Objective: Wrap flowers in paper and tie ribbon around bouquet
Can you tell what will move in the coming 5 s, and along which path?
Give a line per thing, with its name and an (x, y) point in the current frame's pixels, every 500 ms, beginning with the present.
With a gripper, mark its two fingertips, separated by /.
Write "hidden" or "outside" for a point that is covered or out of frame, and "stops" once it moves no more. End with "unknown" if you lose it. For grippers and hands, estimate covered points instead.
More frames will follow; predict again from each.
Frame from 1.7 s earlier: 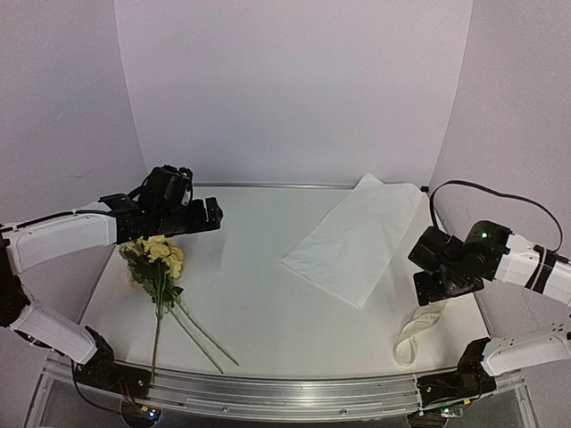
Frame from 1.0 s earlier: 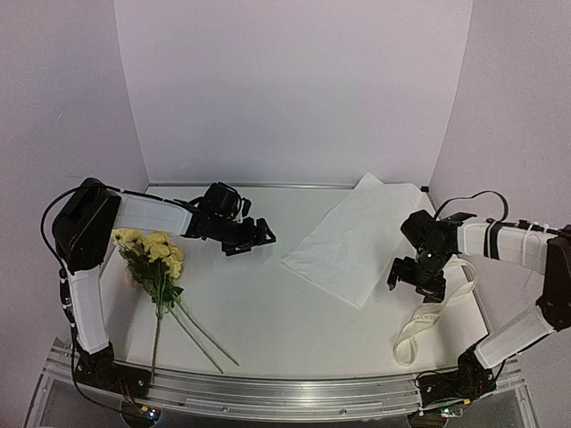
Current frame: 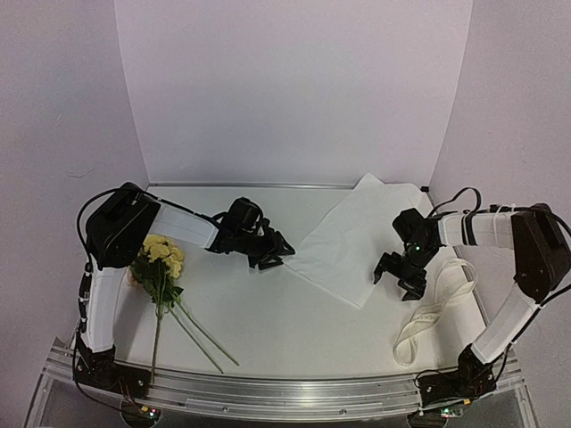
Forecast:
white wrapping paper: (355, 238) (328, 233) (302, 228) (279, 224) (280, 228) (282, 231) (285, 235) (291, 245) (289, 252) stops
left gripper: (283, 262)/(295, 252) (266, 248)/(274, 240) (249, 233)/(254, 227) (238, 223)/(240, 219) (272, 246)/(274, 242) (305, 268)/(307, 265) (332, 291)/(335, 288) (319, 310)/(324, 306) (264, 273)/(284, 265) (173, 289)/(199, 273) (149, 309)/(190, 290)
right gripper: (375, 283)/(402, 300) (358, 270)/(381, 285) (340, 257)/(359, 270) (327, 245)/(343, 257) (338, 234)/(357, 250) (350, 224)/(372, 242) (361, 218)/(387, 238) (368, 238)/(395, 253) (339, 260)/(367, 267) (343, 275)/(373, 280) (343, 282)/(375, 287)

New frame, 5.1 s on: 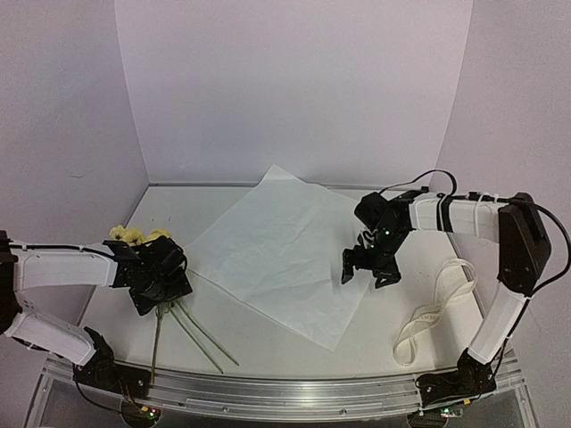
white wrapping paper: (289, 252) (289, 252) (294, 251) (292, 258) (289, 265) (288, 267) stops
yellow flower stem: (153, 273) (154, 272) (163, 266) (185, 233) (206, 200) (235, 199) (265, 206) (295, 213) stops
pale pink flower stems: (171, 301) (173, 300) (175, 294) (196, 259) (216, 224) (243, 222) (271, 229) (299, 236) stops
left gripper: (147, 311)/(190, 292) (156, 310)/(193, 297) (172, 300)/(179, 299) (190, 268)/(196, 266) (207, 236)/(213, 233) (216, 231)/(232, 225) (223, 234)/(251, 223) (230, 237)/(270, 221) (195, 279)/(232, 254) (200, 300)/(224, 275) (208, 295)/(221, 283)
right gripper: (343, 283)/(376, 288) (339, 281)/(372, 286) (341, 287)/(368, 293) (331, 309)/(356, 312) (322, 330)/(345, 330) (334, 321)/(357, 324) (350, 305)/(376, 311) (367, 288)/(395, 299) (367, 286)/(396, 297) (363, 284)/(392, 296) (351, 271)/(379, 282)

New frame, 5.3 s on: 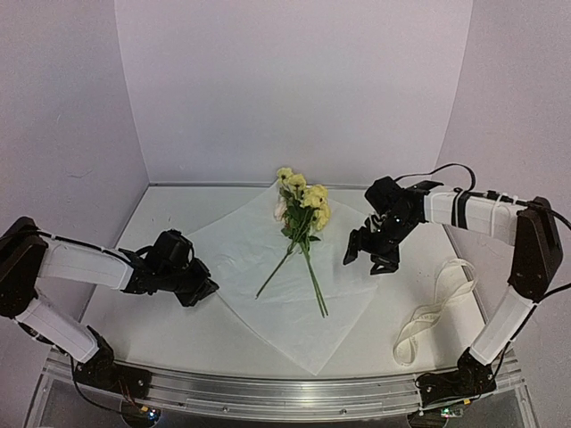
white wrapping paper: (285, 272) (279, 280) stops
yellow flower stem: (297, 215) (289, 225) (287, 226) (287, 226) (287, 226) (287, 228) (281, 220) (272, 210) (270, 220) (267, 230) (265, 235)
pale pink flower stems: (301, 238) (289, 249) (286, 251) (286, 251) (286, 251) (289, 250) (292, 250) stops
left gripper: (211, 292)/(219, 286) (194, 303)/(201, 297) (182, 280)/(198, 268) (237, 254)/(256, 250) (274, 261)/(289, 254) (281, 262)/(288, 258) (281, 253)/(286, 250) (280, 241)/(285, 237) (280, 252)/(284, 248) (279, 263)/(283, 260) (275, 271)/(285, 265)
right gripper: (344, 264)/(371, 274) (305, 258)/(330, 265) (292, 268)/(312, 271) (324, 276)/(341, 277) (352, 288)/(369, 289) (353, 288)/(370, 289) (352, 287)/(369, 289) (351, 287)/(369, 289) (338, 289)/(355, 291) (325, 291)/(342, 294) (312, 291)/(328, 292)

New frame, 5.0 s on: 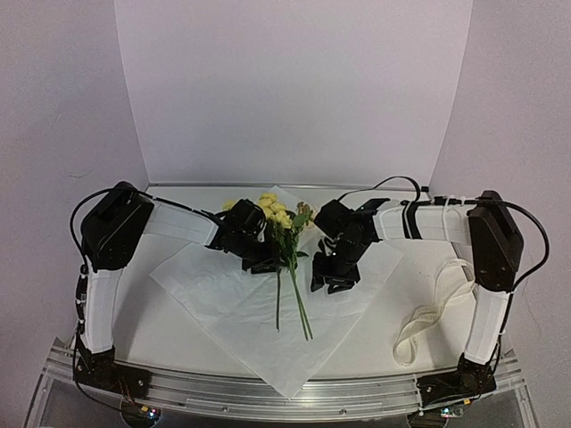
left gripper: (275, 271)/(285, 265) (235, 279)/(255, 271) (197, 316)/(217, 305) (203, 324)/(215, 316) (208, 324)/(211, 322) (207, 326)/(210, 323) (206, 324)/(209, 321) (208, 316)/(210, 313) (207, 309)/(209, 307) (206, 304)/(208, 301) (206, 304)/(208, 301)
right gripper: (312, 291)/(328, 292) (303, 293)/(321, 294) (294, 302)/(312, 301) (296, 303)/(308, 302) (293, 297)/(298, 297) (288, 296)/(294, 297) (291, 301)/(298, 304) (306, 353)/(314, 357) (308, 372)/(318, 386) (306, 342)/(317, 394) (298, 348)/(306, 402)

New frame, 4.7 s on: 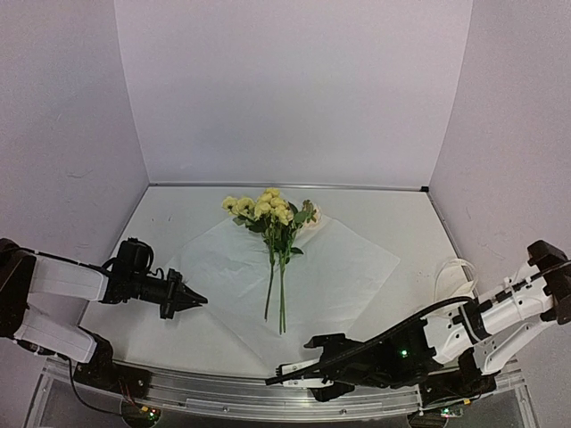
white wrapping paper: (277, 286) (277, 286) (277, 286) (277, 286) (276, 281) (276, 275) (275, 269) (274, 265) (273, 264) (271, 262) (268, 260)
pale pink flower stems: (290, 246) (290, 246) (290, 246) (290, 246) (290, 246) (290, 246) (288, 242) (287, 240) (287, 239) (285, 236) (283, 235)
left gripper: (206, 303)/(208, 300) (206, 304)/(208, 301) (205, 305)/(207, 302) (200, 312)/(204, 302) (187, 313)/(196, 296) (175, 297)/(184, 284) (193, 292)/(202, 284) (200, 288)/(208, 283) (193, 286)/(198, 282) (193, 282)/(198, 278) (190, 267)/(199, 262)
right gripper: (304, 345)/(316, 398) (294, 350)/(300, 404) (286, 355)/(292, 405) (286, 375)/(290, 402) (281, 364)/(284, 369) (264, 308)/(268, 312) (262, 287)/(267, 290) (262, 275)/(266, 278) (261, 273)/(265, 275) (261, 267)/(266, 269) (261, 263)/(265, 265)

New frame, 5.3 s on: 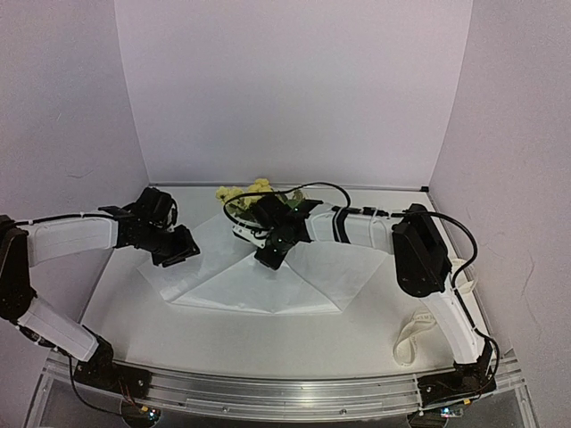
left gripper: (189, 259)/(200, 252) (220, 276)/(226, 273) (223, 296)/(227, 293) (228, 292)/(232, 290) (236, 289)/(239, 286) (246, 288)/(250, 285) (244, 295)/(248, 292) (241, 302)/(244, 300) (231, 309)/(235, 306) (211, 310)/(215, 307) (191, 304)/(196, 300)
right gripper: (260, 260)/(265, 263) (258, 260)/(266, 266) (255, 261)/(271, 273) (294, 268)/(307, 274) (315, 296)/(335, 298) (304, 303)/(318, 309) (293, 305)/(304, 309) stops

